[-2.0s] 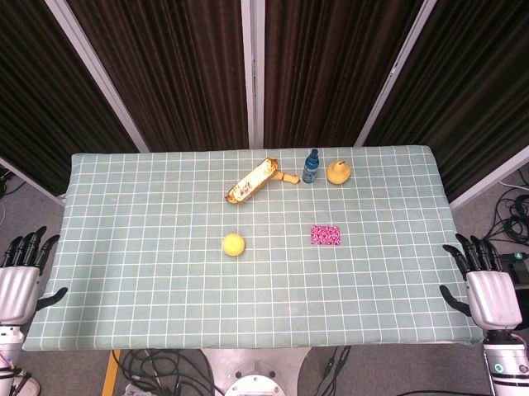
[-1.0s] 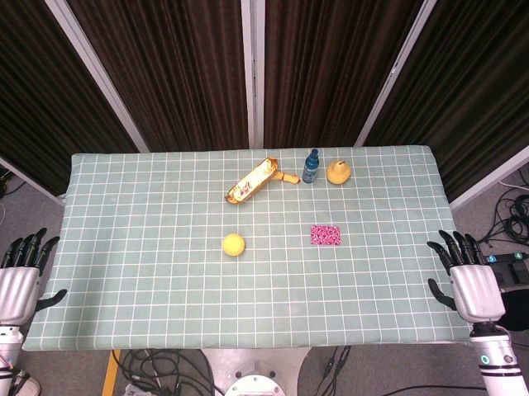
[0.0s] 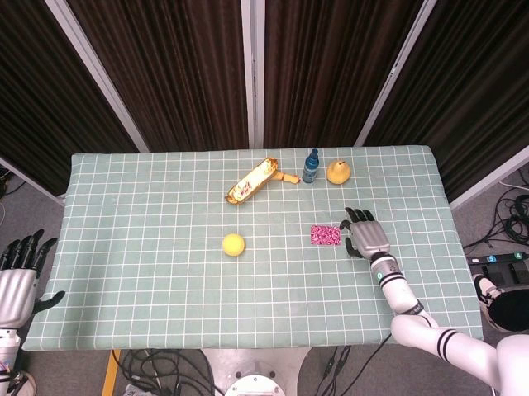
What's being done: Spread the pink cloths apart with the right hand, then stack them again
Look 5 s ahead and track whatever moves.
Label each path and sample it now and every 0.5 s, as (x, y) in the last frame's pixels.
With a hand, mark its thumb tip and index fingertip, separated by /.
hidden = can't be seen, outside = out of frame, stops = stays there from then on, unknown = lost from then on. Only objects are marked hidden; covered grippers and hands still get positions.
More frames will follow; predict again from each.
pink patterned cloth: (326, 235) (326, 235) (323, 245) (325, 267) stops
pink patterned cloth: (326, 235) (326, 235) (325, 238) (325, 238) (325, 238) (317, 239) (309, 241) (308, 243) (306, 244) (297, 245) (292, 245)
right robot hand: (347, 238)/(341, 228) (333, 238)/(326, 227) (332, 249)/(324, 238) (334, 270)/(325, 260) (343, 248)/(336, 238) (329, 247)/(322, 237) (317, 251)/(308, 239) (334, 246)/(326, 232) (331, 253)/(324, 243) (322, 255)/(314, 245) (324, 250)/(315, 236)

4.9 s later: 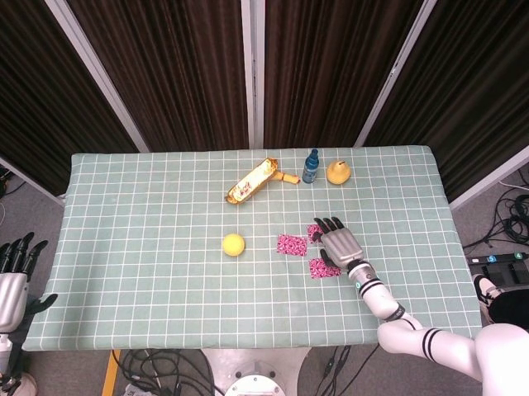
pink patterned cloth: (322, 233) (322, 233) (322, 233) (322, 233) (326, 240) (328, 258) (326, 267) stops
right robot hand: (322, 251)/(313, 239) (331, 247)/(321, 224) (327, 243)/(318, 220) (328, 243)/(319, 221) (332, 249)/(323, 229) (336, 267)/(329, 246) (332, 278)/(325, 257) (329, 279)/(323, 257) (330, 278)/(323, 255) (313, 265)/(307, 241) (295, 258)/(291, 234)

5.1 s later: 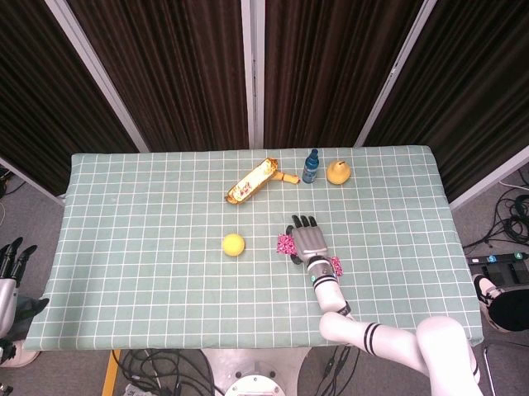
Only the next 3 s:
pink patterned cloth: (292, 245) (292, 245) (294, 246) (304, 245) (325, 265) (326, 269) (326, 269)
right robot hand: (292, 257)/(288, 233) (291, 257)/(289, 232) (294, 257)/(291, 235) (306, 257)/(301, 234) (328, 277)/(320, 254) (331, 281)/(322, 258) (334, 278)/(323, 251)

